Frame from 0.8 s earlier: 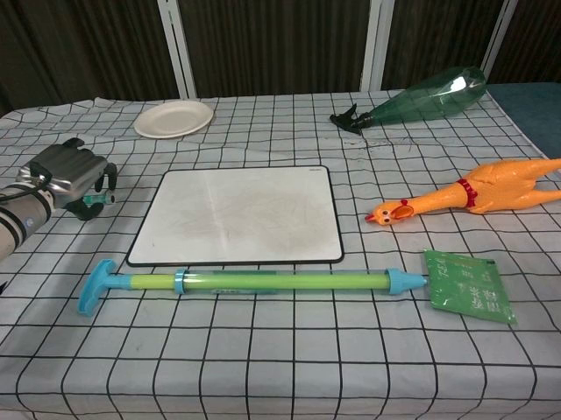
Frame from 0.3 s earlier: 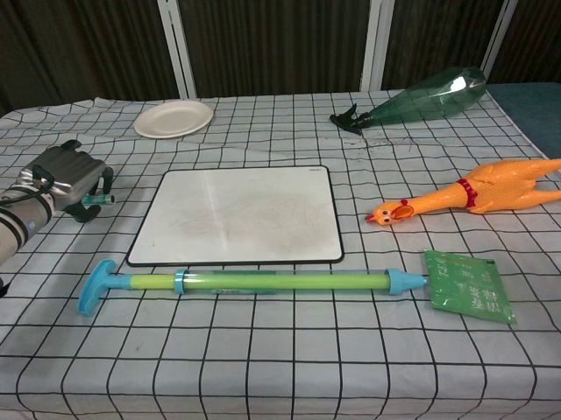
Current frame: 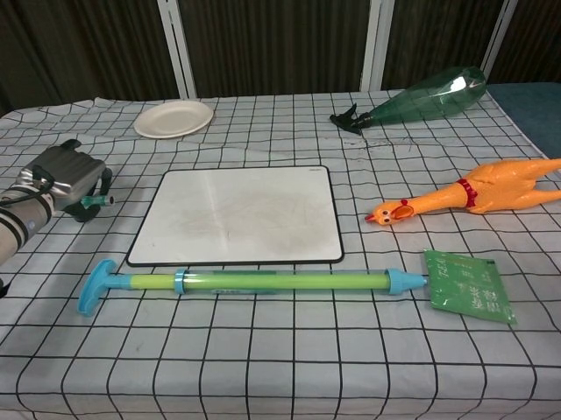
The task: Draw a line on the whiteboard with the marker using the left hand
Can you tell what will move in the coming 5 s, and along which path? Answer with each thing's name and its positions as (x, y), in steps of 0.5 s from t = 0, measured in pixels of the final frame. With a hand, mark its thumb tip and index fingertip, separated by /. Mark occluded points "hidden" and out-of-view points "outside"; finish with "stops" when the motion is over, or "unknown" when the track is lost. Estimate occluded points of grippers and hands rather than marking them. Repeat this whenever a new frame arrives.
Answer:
green and white marker: (83, 201) (82, 201) (140, 186) (206, 181) (234, 186) (232, 189) (231, 194) (222, 196) (209, 198) (200, 189) (164, 169)
left robot hand: (96, 207)/(103, 194) (96, 207)/(99, 192) (151, 185)/(151, 172) (218, 177)/(216, 163) (248, 180)/(247, 165) (246, 181)/(244, 167) (246, 186)/(243, 172) (237, 189)/(235, 176) (226, 192)/(224, 179) (216, 185)/(215, 171) (179, 171)/(180, 157)

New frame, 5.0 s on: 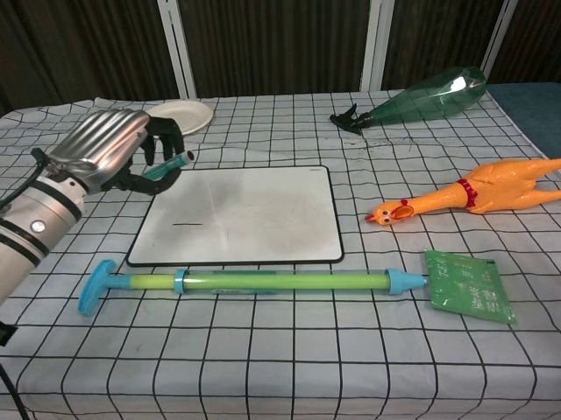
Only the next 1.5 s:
green and white marker: (164, 169) (87, 192) (84, 198) (88, 199)
left robot hand: (179, 171)/(180, 157) (103, 196)/(105, 181) (94, 204)/(109, 167) outside

